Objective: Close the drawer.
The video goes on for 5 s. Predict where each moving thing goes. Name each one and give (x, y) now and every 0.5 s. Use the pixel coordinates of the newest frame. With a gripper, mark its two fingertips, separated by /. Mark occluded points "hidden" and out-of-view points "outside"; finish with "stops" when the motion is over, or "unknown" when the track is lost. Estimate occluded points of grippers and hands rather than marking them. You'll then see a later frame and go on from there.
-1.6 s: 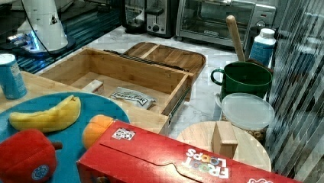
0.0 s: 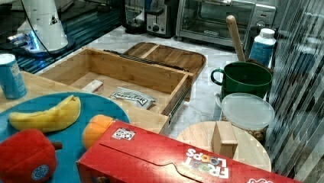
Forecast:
wooden drawer with black handle: (117, 88) (117, 88) (117, 88) (117, 88) (117, 89) (115, 90) (109, 96) (103, 102) (89, 114) (76, 126) (75, 127)
robot gripper: (153, 7)/(155, 6) (170, 15)/(172, 14) (180, 20)/(182, 18) (165, 34)/(167, 33) (150, 49)/(152, 47) (138, 62)/(141, 60) (139, 68)/(142, 66) (140, 74)/(142, 73) (128, 86)/(131, 85) (117, 98)/(119, 96) (116, 98)/(118, 97)

